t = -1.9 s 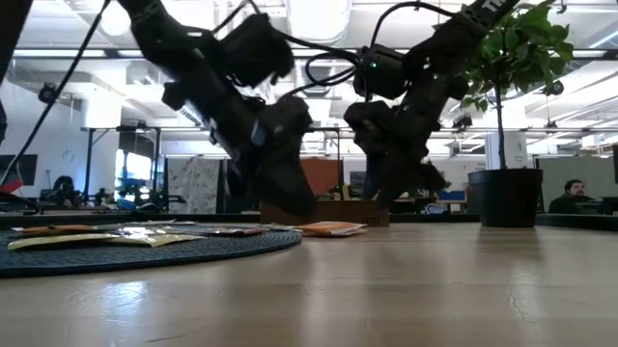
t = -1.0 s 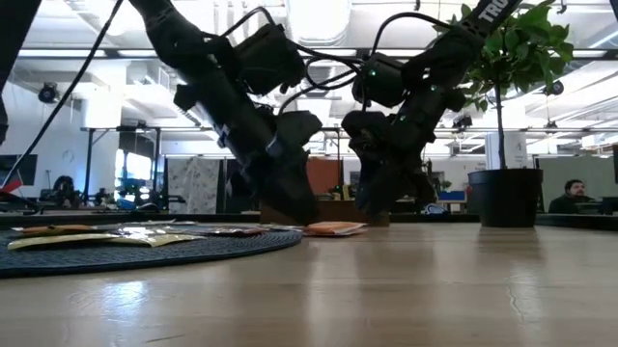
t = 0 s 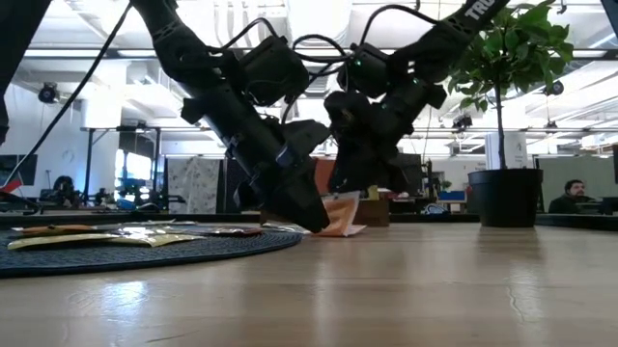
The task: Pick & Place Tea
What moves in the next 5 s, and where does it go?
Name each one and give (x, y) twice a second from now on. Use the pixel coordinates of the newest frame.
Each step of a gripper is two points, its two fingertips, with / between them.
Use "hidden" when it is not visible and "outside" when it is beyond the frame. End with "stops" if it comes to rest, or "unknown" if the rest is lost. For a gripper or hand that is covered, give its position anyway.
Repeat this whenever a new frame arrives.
orange and white tea packet: (335, 215) (333, 194) (332, 174) (311, 113) (288, 38) (286, 3) stops
robot's left gripper: (316, 229)/(324, 225) (315, 229)/(324, 225) (310, 157)/(319, 148) (270, 101)/(276, 88) (274, 57)/(274, 43) (272, 27)/(269, 13) (269, 37)/(267, 24) (272, 33)/(269, 19) (280, 20)/(278, 6) (283, 20)/(281, 6) (287, 5)/outside
robot's right gripper: (328, 189)/(336, 198) (349, 202)/(354, 210) (333, 164)/(333, 164) (323, 102)/(323, 102) (302, 16)/(302, 16) outside outside stops

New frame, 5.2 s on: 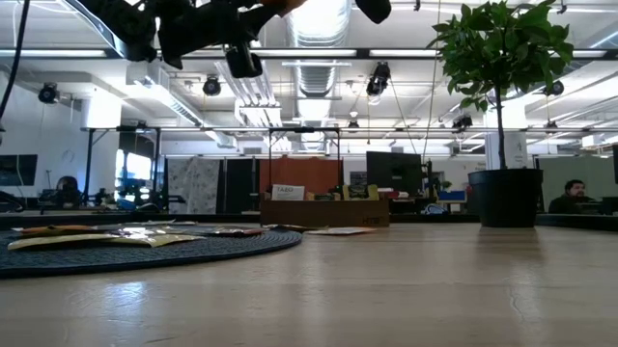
orange and white tea packet: (288, 2) (289, 5) (292, 15) (298, 18) (300, 12) (298, 10) (300, 16) (302, 22) (301, 73) (299, 127) (295, 171)
robot's left gripper: (287, 2)/outside (289, 9)/(288, 8) (292, 26)/(292, 24) (299, 25)/(298, 24) (295, 17)/(295, 15) (294, 14)/(294, 12) (295, 15)/(295, 14) (295, 37)/(296, 27) (265, 92)/(270, 79) (221, 145)/(228, 131) (206, 155)/(213, 141)
robot's right gripper: outside outside (316, 15)/(322, 13) (331, 24)/(342, 36) (321, 9)/(330, 24) (313, 12)/(321, 27) (311, 16)/(315, 23) (313, 20)/(313, 20) (317, 58)/(317, 58) (304, 120)/(304, 120) (301, 159)/(301, 159)

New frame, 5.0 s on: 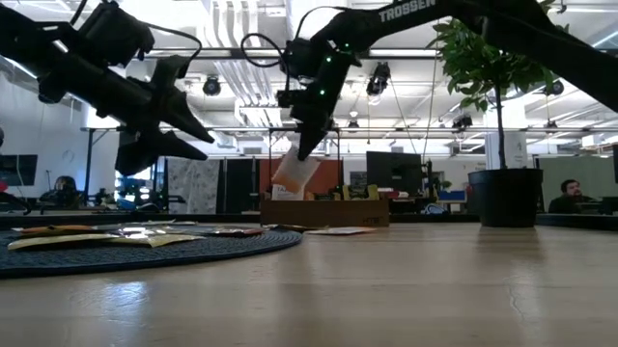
orange and white tea packet: (295, 171) (292, 191) (289, 173) (286, 156) (283, 138) (283, 136) (284, 161) (286, 177) (288, 189) (290, 201) (290, 203)
robot's left gripper: (206, 155)/(213, 141) (207, 155)/(214, 142) (217, 138)/(223, 125) (247, 123)/(253, 111) (263, 144)/(270, 133) (261, 148)/(267, 137) (249, 118)/(254, 106) (231, 108)/(237, 97) stops
robot's right gripper: (301, 159)/(301, 159) (298, 185)/(298, 185) (302, 169)/(302, 169) (284, 129)/(284, 130) (280, 119)/(280, 120) (269, 118)/(269, 118) (275, 142)/(275, 142) (275, 170)/(275, 170) (286, 186)/(286, 186) (282, 184)/(282, 184) (287, 186)/(289, 187)

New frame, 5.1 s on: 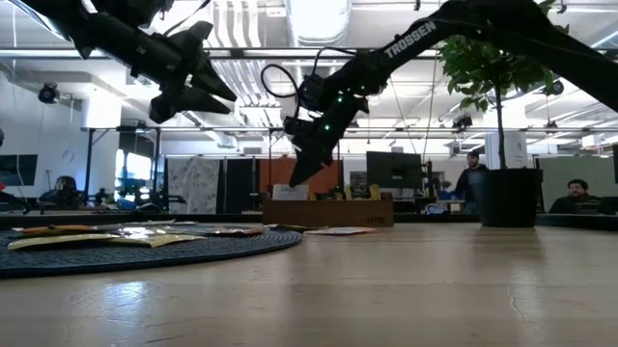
robot's left gripper: (229, 110)/(236, 100) (224, 131)/(231, 122) (228, 162)/(233, 155) (235, 145)/(240, 132) (238, 139)/(244, 125) (292, 172)/(297, 158) (317, 210)/(324, 204) (307, 226)/(315, 222) (290, 222)/(298, 220) (307, 208)/(313, 204) (299, 223)/(305, 220)
robot's right gripper: (289, 185)/(291, 185) (291, 132)/(293, 133) (334, 146)/(333, 149) (381, 105)/(382, 109) (435, 121)/(441, 127) (383, 193)/(392, 197) (367, 187)/(374, 190) (368, 189)/(376, 193) (362, 187)/(370, 191) (355, 212)/(362, 215) (355, 232)/(361, 234)

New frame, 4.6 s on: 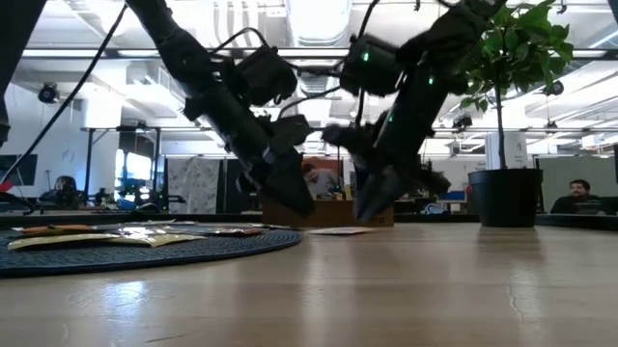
orange and white tea packet: (340, 230) (336, 229) (332, 227) (330, 222) (304, 179) (278, 85) (276, 38) (279, 35) (270, 47) (243, 75) (216, 104)
robot's left gripper: (305, 213)/(312, 209) (297, 223)/(305, 220) (305, 233)/(313, 227) (313, 227)/(313, 226) (293, 183)/(293, 183) (263, 75)/(263, 75) (256, 40)/(256, 40) (265, 26)/(265, 26) (252, 48)/(252, 48) (219, 96)/(219, 96) (206, 123)/(206, 123)
robot's right gripper: (355, 219)/(362, 221) (356, 232)/(361, 234) (350, 230)/(356, 232) (345, 227)/(351, 230) (324, 160)/(328, 163) (334, 77)/(337, 81) (320, 40)/(323, 45) (320, 20)/(323, 30) (336, 40)/(342, 50) (324, 45)/(330, 50) (325, 63)/(331, 69)

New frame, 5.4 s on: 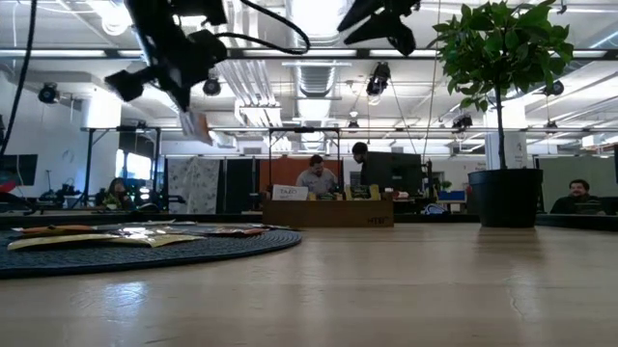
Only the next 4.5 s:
orange and white tea packet: (195, 126) (132, 166) (93, 195) (194, 120) (240, 35) hidden hidden hidden hidden hidden
robot's left gripper: (186, 109)/(186, 109) (110, 158)/(110, 158) (91, 169)/(91, 169) (173, 111)/(173, 111) (244, 17)/(244, 17) outside outside outside outside outside
robot's right gripper: (338, 34)/(343, 44) (314, 62)/(319, 73) (323, 87)/(330, 96) (326, 90)/(331, 99) (310, 79)/(315, 86) outside/(287, 4) outside outside outside outside

